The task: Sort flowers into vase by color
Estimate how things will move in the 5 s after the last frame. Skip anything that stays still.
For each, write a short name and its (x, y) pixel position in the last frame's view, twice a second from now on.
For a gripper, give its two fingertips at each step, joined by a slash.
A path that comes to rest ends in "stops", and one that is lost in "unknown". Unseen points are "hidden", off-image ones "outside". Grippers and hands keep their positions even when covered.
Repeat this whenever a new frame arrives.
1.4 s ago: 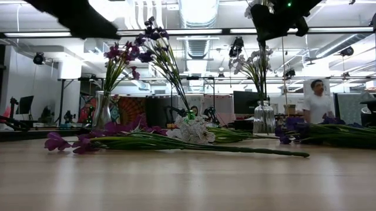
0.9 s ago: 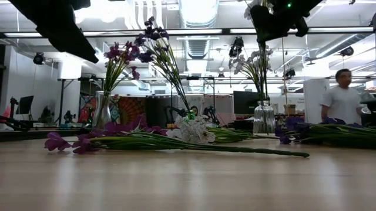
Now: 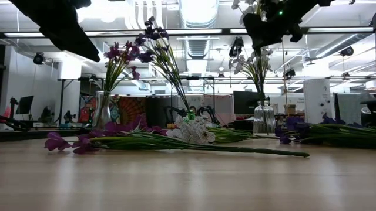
white flower bunch: (257, 45) (255, 52) (253, 60) (250, 67) (248, 69) stops
robot's left gripper: (99, 59)/(96, 54) (98, 60)/(96, 55) (99, 59)/(96, 54) (99, 59)/(97, 54) (105, 59)/(103, 53) (104, 76)/(98, 69) (54, 93)/(37, 82) (46, 84)/(28, 72) (62, 79)/(48, 71) (71, 79)/(60, 76) (72, 80)/(62, 78)
robot's right gripper: (254, 46)/(254, 46) (253, 47)/(254, 47) (251, 48)/(256, 48) (257, 50)/(267, 51) (260, 47)/(270, 50) (261, 61)/(270, 69) (294, 72)/(303, 80) (304, 86)/(313, 94) (283, 91)/(289, 97) (257, 106)/(254, 105) (222, 106)/(220, 103)

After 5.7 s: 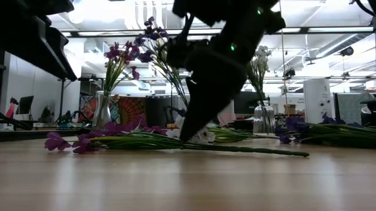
magenta flower bunch: (156, 144) (155, 143) (150, 126) (163, 75) (189, 9) (176, 2) (144, 2) (121, 2) (119, 2) (111, 2) (102, 7)
robot's left gripper: (74, 79)/(65, 78) (69, 82)/(58, 80) (83, 71)/(78, 68) (75, 33)/(66, 25) (73, 17)/(64, 5) (89, 9)/outside outside outside outside outside (104, 5)/(104, 5)
robot's right gripper: (183, 136)/(187, 135) (191, 153)/(195, 151) (195, 148)/(195, 148) (202, 86)/(202, 86) (194, 20)/(194, 20) outside outside outside outside outside/(139, 13) (157, 9)/(160, 22)

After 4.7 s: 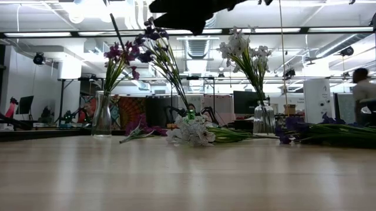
magenta flower bunch: (106, 2) (100, 10) (98, 22) (99, 33) (97, 40) (93, 52) (89, 59) (89, 63) stops
robot's left gripper: outside (104, 18)/(104, 18) (101, 41)/(101, 41) (104, 46)/(105, 46) (102, 49)/(105, 49) (93, 55)/(103, 55) (81, 57)/(91, 56) (74, 57)/(84, 55) (53, 45)/(63, 40) (77, 21)/(84, 7) (78, 17)/(84, 2)
robot's right gripper: (151, 8)/(154, 21) (157, 9)/(160, 23) (158, 10)/(161, 24) (158, 11)/(161, 25) (158, 11)/(161, 25) (159, 13)/(162, 27) (161, 15)/(165, 30) (163, 16)/(166, 31) (203, 51)/(205, 62) (250, 84)/(243, 88) (313, 90)/(314, 89)

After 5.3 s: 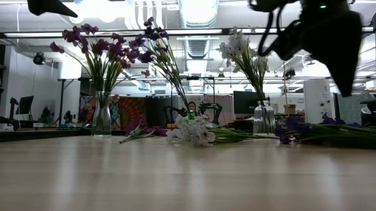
dark purple flower bunch: (341, 134) (338, 134) (334, 134) (314, 116) (290, 94) (259, 67) (220, 32) (201, 17) (206, 29) (203, 38) (201, 43)
robot's right gripper: (348, 95)/(350, 93) outside (375, 151)/outside (370, 154)/(371, 152) (336, 126)/(336, 126) (249, 69)/(250, 69) (187, 8)/(188, 9) (202, 22)/(202, 22) (205, 26)/(206, 26) (200, 37)/(201, 37) (199, 39)/(200, 39)

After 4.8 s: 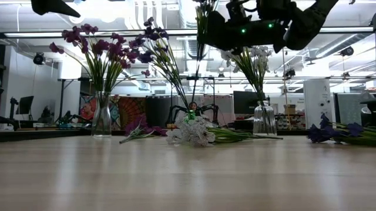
dark purple flower bunch: (201, 41) (200, 47) (199, 49) (201, 52) (204, 54) (205, 56) (206, 54) (204, 52) (200, 53) stops
robot's left gripper: (81, 16)/(86, 2) (81, 16)/(86, 3) (81, 16)/(86, 3) (81, 16)/(86, 3) (81, 16)/(86, 3) (81, 16)/(86, 3) (81, 16)/(86, 3) (80, 17)/(86, 5) (91, 8)/outside outside outside
robot's right gripper: (199, 39)/(200, 39) (197, 44)/(198, 44) (196, 47)/(197, 47) (195, 49)/(197, 50) (193, 49)/(199, 52) (192, 51)/(199, 54) (191, 49)/(201, 54) (187, 46)/(198, 51) (183, 51)/(194, 54) (185, 45)/(195, 48) (187, 37)/(197, 41)

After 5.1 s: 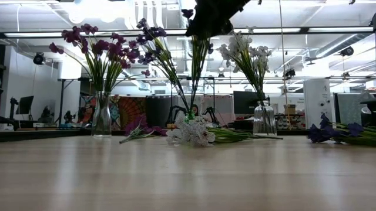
dark purple flower bunch: (200, 54) (207, 55) stops
robot's right gripper: (188, 35)/(198, 39) (187, 14)/(197, 20) outside outside (263, 1)/(271, 16) (283, 35)/(283, 44) (254, 83)/(250, 82) (241, 121)/(237, 115) (234, 137)/(233, 131) (232, 143)/(231, 136) (232, 143)/(231, 139)

